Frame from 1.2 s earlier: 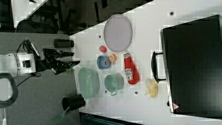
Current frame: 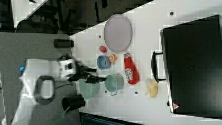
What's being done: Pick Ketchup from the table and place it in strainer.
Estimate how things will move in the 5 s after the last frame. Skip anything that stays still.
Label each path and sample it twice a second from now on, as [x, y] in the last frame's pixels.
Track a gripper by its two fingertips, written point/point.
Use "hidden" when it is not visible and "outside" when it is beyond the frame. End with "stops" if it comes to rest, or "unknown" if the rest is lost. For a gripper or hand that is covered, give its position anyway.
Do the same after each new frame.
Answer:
red ketchup bottle: [131, 69] [131, 69] [131, 69] [132, 69] [130, 67] [123, 65] [105, 69] [89, 72] [73, 75] [76, 79] [79, 81]
black robot gripper: [106, 79]/[96, 70] [115, 72]/[108, 69] [123, 69]/[118, 68] [134, 73]/[128, 73] [137, 74]/[130, 74] [130, 73]/[123, 73] [113, 78]/[106, 77] [97, 80]/[90, 80] [81, 82]/[74, 82] [82, 86]/[76, 86] [83, 87]/[77, 88]

